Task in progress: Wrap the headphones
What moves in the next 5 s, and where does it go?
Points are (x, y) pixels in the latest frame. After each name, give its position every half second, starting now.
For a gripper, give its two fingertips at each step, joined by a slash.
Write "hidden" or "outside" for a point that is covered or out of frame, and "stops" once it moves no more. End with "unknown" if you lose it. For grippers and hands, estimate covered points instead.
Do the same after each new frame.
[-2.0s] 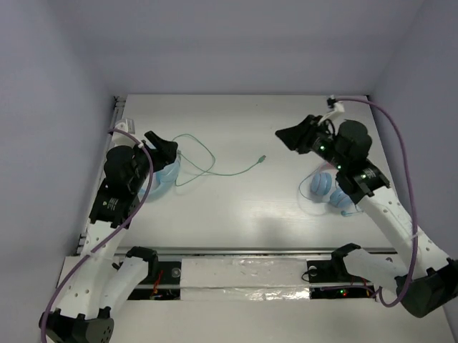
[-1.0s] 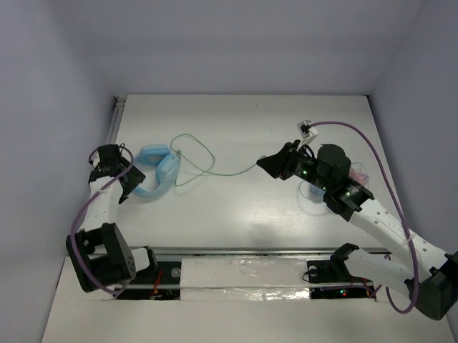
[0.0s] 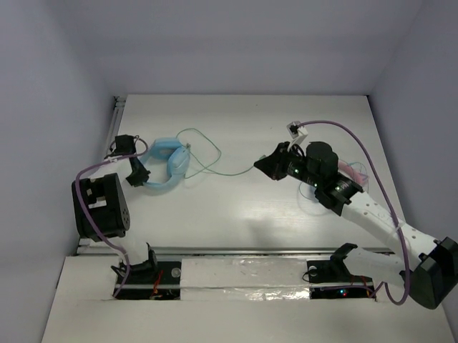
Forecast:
light blue headphones with green cable: (166, 164) (197, 121) (199, 99) (205, 90) (205, 78) (205, 67) (203, 68) (207, 100) (222, 140) (229, 159) (233, 174)
robot's left gripper: (143, 183)/(145, 182) (161, 121)/(164, 119) (166, 108)/(169, 107) (173, 95)/(176, 94) (176, 80)/(179, 80) (178, 70)/(181, 69) (180, 77)/(182, 76) (173, 122)/(175, 120) (193, 152)/(196, 151) (202, 160)/(206, 160) (201, 164)/(204, 165)
robot's right gripper: (253, 163)/(253, 163) (237, 142)/(245, 138) (236, 148)/(245, 138) (240, 155)/(247, 146) (237, 160)/(243, 152) (236, 160)/(241, 154) (239, 156)/(239, 156) (238, 179)/(238, 179) (245, 162)/(245, 162) (252, 163)/(252, 163) (268, 152)/(268, 152)

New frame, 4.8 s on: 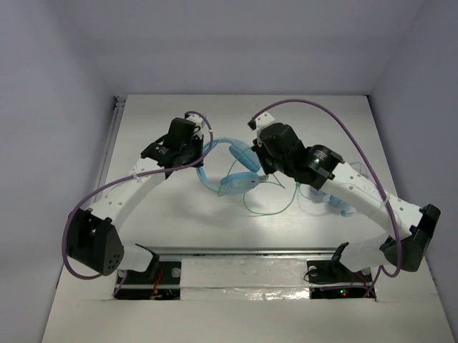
light blue headphones with green cable: (230, 166) (238, 181) (238, 172) (239, 156) (241, 138) (240, 124) (240, 113) (239, 114) (237, 114) (221, 101) (205, 91)
robot's left gripper: (200, 159)/(203, 160) (209, 168)/(212, 169) (212, 160)/(215, 161) (212, 143)/(215, 144) (212, 127)/(215, 128) (209, 116)/(212, 116) (207, 106)/(210, 106) (206, 107)/(209, 107) (205, 108)/(208, 108) (192, 97)/(195, 97) (169, 102)/(172, 101)
robot's right gripper: (263, 157)/(263, 157) (263, 146)/(263, 146) (262, 137)/(262, 137) (248, 143)/(251, 142) (238, 147)/(242, 144) (231, 147)/(235, 145) (227, 153)/(231, 151) (232, 148)/(237, 146) (224, 154)/(229, 151) (227, 169)/(227, 169) (217, 201)/(217, 201)

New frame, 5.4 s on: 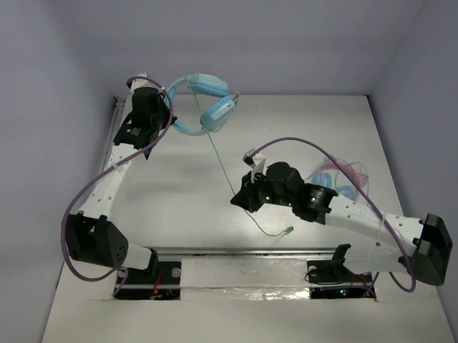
light blue headphones with green cable: (204, 104) (225, 153) (231, 183) (239, 183) (242, 186) (244, 192) (246, 178) (248, 164) (245, 166) (241, 164) (241, 152)
robot's left gripper: (168, 113)/(171, 112) (193, 148)/(197, 148) (199, 170)/(202, 171) (207, 174)/(211, 175) (209, 171)/(212, 172) (216, 175)/(219, 176) (207, 164)/(210, 166) (217, 145)/(220, 147) (212, 144)/(216, 145) (209, 147)/(213, 148) (205, 132)/(208, 133)
robot's right gripper: (230, 201)/(230, 201) (237, 184)/(237, 184) (247, 168)/(247, 168) (257, 152)/(257, 152) (259, 146)/(262, 145) (257, 138)/(259, 138) (245, 142)/(252, 138) (237, 149)/(241, 142) (235, 148)/(235, 148) (265, 118)/(265, 118) (259, 129)/(259, 129)

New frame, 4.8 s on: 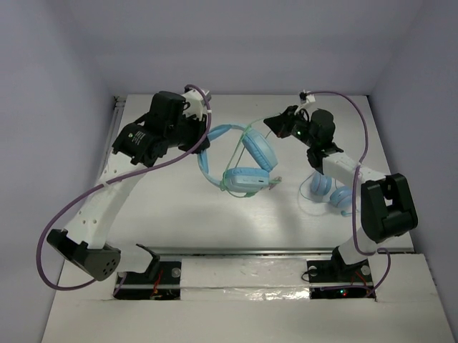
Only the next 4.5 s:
light blue headphones with green cable: (240, 160) (243, 136) (247, 116) (243, 116) (240, 130) (238, 155) (236, 169) (240, 166) (244, 159) (245, 158)
robot's left gripper: (206, 142)/(209, 144) (209, 123)/(212, 123) (213, 111)/(216, 111) (207, 113)/(211, 112) (207, 132)/(209, 131) (207, 169)/(210, 167) (207, 175)/(210, 173) (211, 172)/(214, 171) (202, 158)/(220, 152) (183, 122)/(205, 114)
robot's right gripper: (266, 119)/(266, 119) (250, 150)/(250, 150) (243, 156)/(243, 156) (243, 161)/(243, 161) (229, 180)/(229, 180) (226, 193)/(226, 194) (215, 170)/(221, 175) (228, 158)/(231, 159) (266, 135)/(282, 139) (320, 132)/(339, 140)

